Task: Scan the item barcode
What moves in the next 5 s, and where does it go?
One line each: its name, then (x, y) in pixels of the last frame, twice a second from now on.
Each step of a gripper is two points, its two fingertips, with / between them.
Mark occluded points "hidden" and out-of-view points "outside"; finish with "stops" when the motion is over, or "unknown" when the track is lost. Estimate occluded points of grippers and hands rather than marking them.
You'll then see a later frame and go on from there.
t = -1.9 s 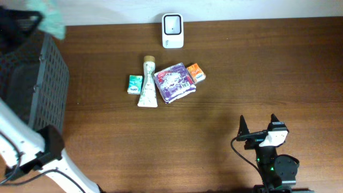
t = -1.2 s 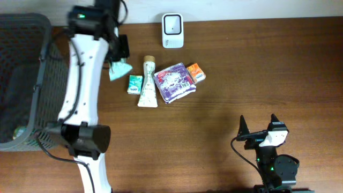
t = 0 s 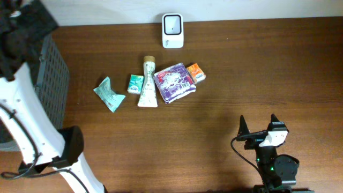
jar with green lid: hidden (20, 132) (20, 132) (20, 132) hidden hidden hidden hidden (28, 100) (33, 88) (29, 90)
left gripper: (55, 26)/(40, 6) outside outside (19, 111)/(10, 117) (23, 118)/(13, 124) (26, 124)/(15, 129) (26, 125)/(15, 130) (21, 117)/(14, 126) (16, 107)/(13, 121) outside outside

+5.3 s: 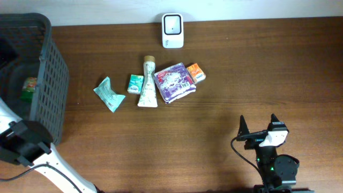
jar with green lid: (29, 90) (32, 90) (31, 90) (30, 90) (30, 90) (21, 61) (10, 22) (72, 19) (138, 55) (176, 84) (191, 98)
left gripper: (17, 57)/(4, 42) (26, 73)/(13, 64) (36, 81)/(19, 87) (37, 87)/(21, 92) (37, 86)/(21, 90) (29, 60)/(14, 61) (18, 25)/(5, 21) (77, 23)/(65, 17) (143, 59)/(135, 44) (183, 83)/(170, 77) (197, 95)/(185, 89)

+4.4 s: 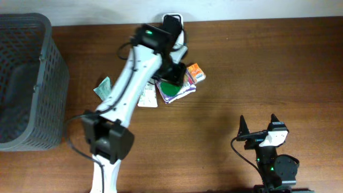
jar with green lid: (174, 83) (189, 96) (200, 106) stops
left gripper: (182, 81)/(168, 75) (195, 93)/(183, 87) (204, 99)/(192, 92) (192, 82)/(176, 75) (171, 71)/(153, 64) (144, 97)/(124, 93) (127, 119)/(106, 119) (123, 133)/(99, 127) (120, 146)/(93, 132) (119, 156)/(92, 137) (120, 151)/(89, 136)

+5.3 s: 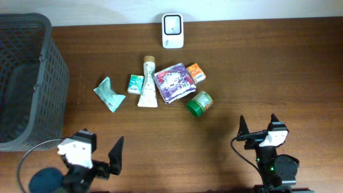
left gripper: (123, 137)/(85, 129) (120, 130)/(83, 125) (118, 123)/(82, 121) (115, 117)/(81, 117) (117, 118)/(84, 117) (117, 122)/(85, 123) (114, 125)/(82, 129) stops
right gripper: (242, 115)/(273, 114) (242, 115)/(273, 114) (242, 115)/(273, 114) (242, 115)/(273, 114) (242, 115)/(273, 114) (240, 115)/(270, 112) (236, 115)/(266, 110) (239, 135)/(262, 112) (248, 137)/(245, 109) (221, 123)/(230, 113) (185, 105)/(217, 118)

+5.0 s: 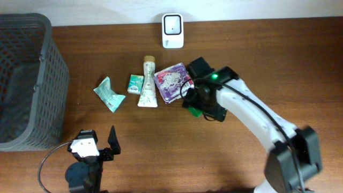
right gripper: (185, 105)/(217, 118) (182, 100)/(211, 115) (181, 102)/(208, 116) (182, 104)/(206, 117) (183, 105)/(205, 117) (180, 101)/(209, 109) (190, 95)/(218, 98) (189, 97)/(220, 98) (187, 101)/(220, 101) (192, 98)/(217, 103) (198, 91)/(213, 101)

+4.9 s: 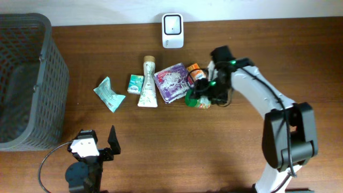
jar with green lid: (198, 99) (206, 99) (211, 107) (211, 107) (210, 107) (210, 107) (210, 107) (210, 106) (209, 104) (208, 101) (208, 98)
right gripper: (196, 92)/(211, 102) (207, 90)/(221, 103) (213, 96)/(231, 108) (202, 99)/(229, 100) (197, 105)/(230, 104) (195, 103)/(229, 107) (196, 99)/(225, 110) (200, 99)/(221, 109) (200, 98)/(221, 106) (197, 95)/(223, 103) (195, 92)/(226, 99)

